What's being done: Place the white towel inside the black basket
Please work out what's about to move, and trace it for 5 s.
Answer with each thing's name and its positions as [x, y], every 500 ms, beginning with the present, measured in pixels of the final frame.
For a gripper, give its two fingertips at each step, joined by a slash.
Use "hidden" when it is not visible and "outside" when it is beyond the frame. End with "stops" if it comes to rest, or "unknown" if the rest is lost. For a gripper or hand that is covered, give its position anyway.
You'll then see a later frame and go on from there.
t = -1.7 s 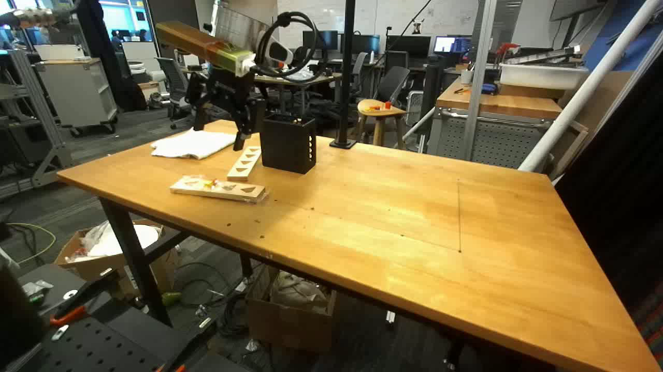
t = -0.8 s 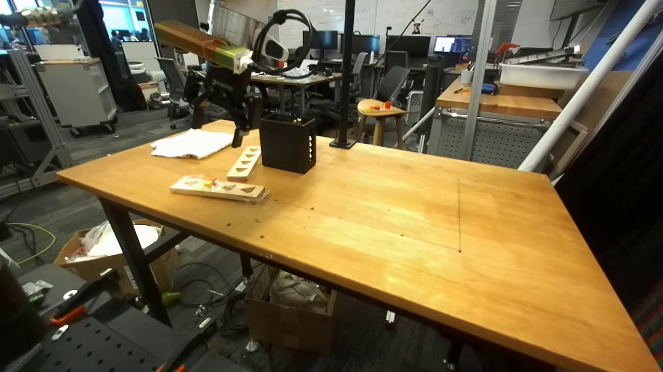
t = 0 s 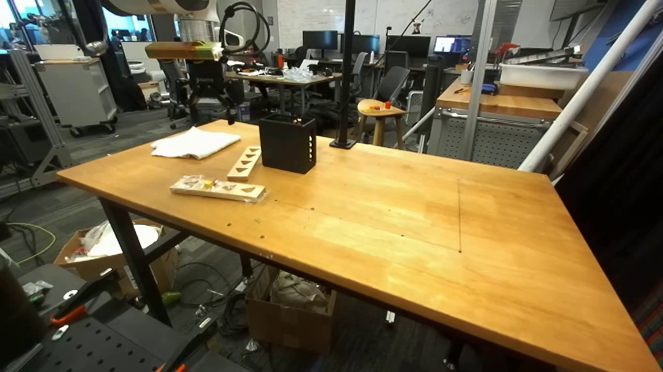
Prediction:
white towel: [195, 144] [195, 144] [195, 144] [195, 144] [193, 145] [191, 145] [194, 142] [224, 126] [266, 105] [282, 99] [282, 115]
gripper: [231, 124]/[198, 124] [227, 119]/[198, 121] [221, 127]/[194, 128] [223, 142]/[197, 142] [221, 150]/[203, 150] [210, 150]/[206, 150] [210, 145]/[209, 145] [231, 124]/[230, 125] [270, 105]/[270, 105] [290, 100]/[290, 100] [295, 119]/[294, 119]

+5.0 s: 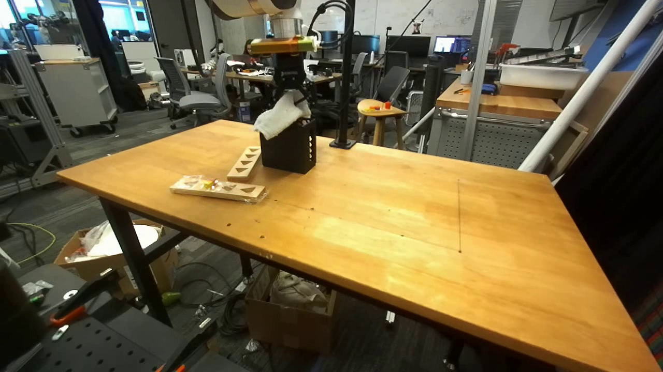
gripper: [295, 119]/[294, 119] [297, 130]/[297, 130] [294, 132]/[293, 132] [295, 133]/[290, 132] [304, 129]/[281, 127] [315, 108]/[282, 109] [301, 102]/[283, 103] [287, 108]/[286, 108] [293, 116]/[293, 116] [291, 129]/[291, 129] [289, 153]/[289, 153]

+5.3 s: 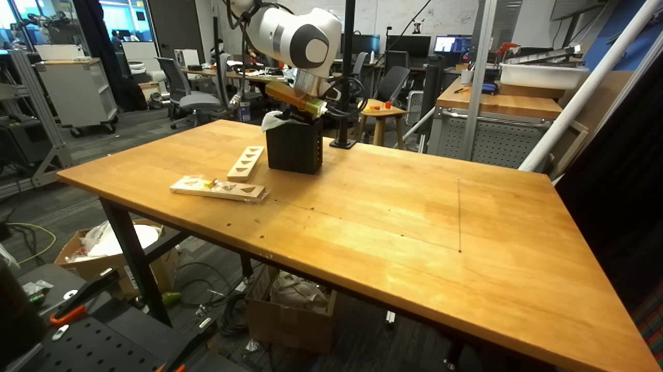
gripper: [287, 156]/[287, 156] [288, 148]/[288, 148] [292, 121]/[292, 121] [296, 113]/[296, 113] [295, 110]/[295, 110] [297, 105]/[296, 105] [300, 106]/[300, 106] [304, 114]/[304, 114] stops

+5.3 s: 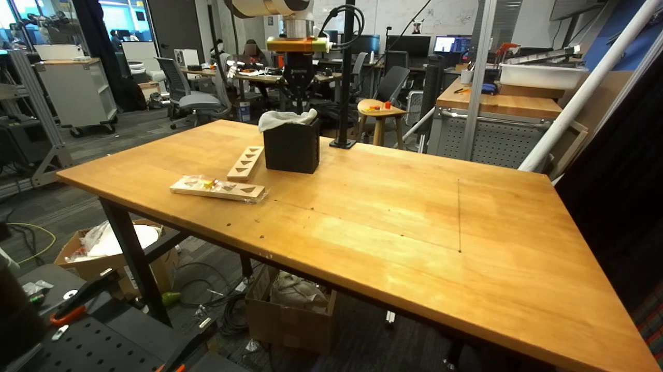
gripper: [301, 116]/[301, 116] [296, 116]/[296, 116] [292, 118]/[292, 118] [290, 126]/[290, 126] [288, 136]/[288, 136] [287, 143]/[287, 143] [286, 149]/[285, 149] [287, 148]/[287, 148] [296, 132]/[296, 132] [287, 122]/[287, 122] [267, 116]/[267, 116]

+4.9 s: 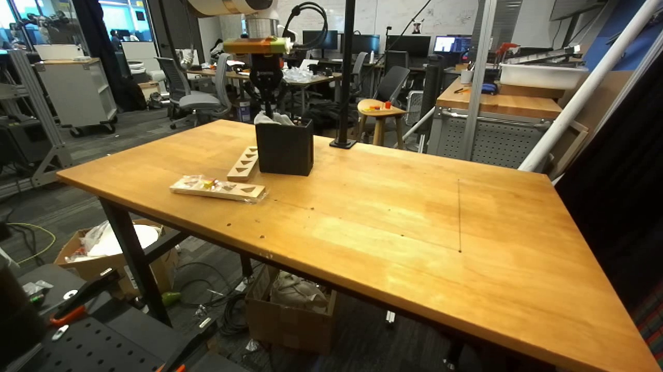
gripper: [271, 119]/[271, 119] [259, 105]/[258, 105] [249, 106]/[249, 106] [251, 111]/[251, 111] [259, 115]/[258, 115] [266, 119]/[266, 119] [269, 120]/[269, 120] [272, 123]/[272, 123] [278, 128]/[278, 128] [282, 132]/[281, 132] [286, 137]/[286, 137]

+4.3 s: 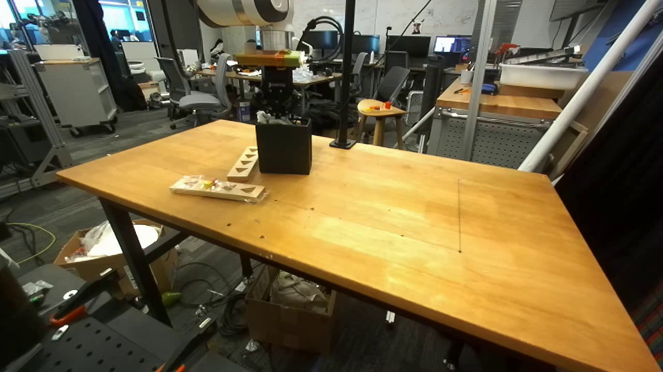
gripper: [281, 131]/[280, 131] [285, 135]/[284, 135] [288, 142]/[288, 142] [290, 143]/[290, 143] [291, 138]/[290, 138] [280, 117]/[279, 117] [258, 112]/[258, 112] [249, 117]/[249, 117] [253, 128]/[252, 128] [255, 133]/[255, 133] [262, 130]/[262, 130]

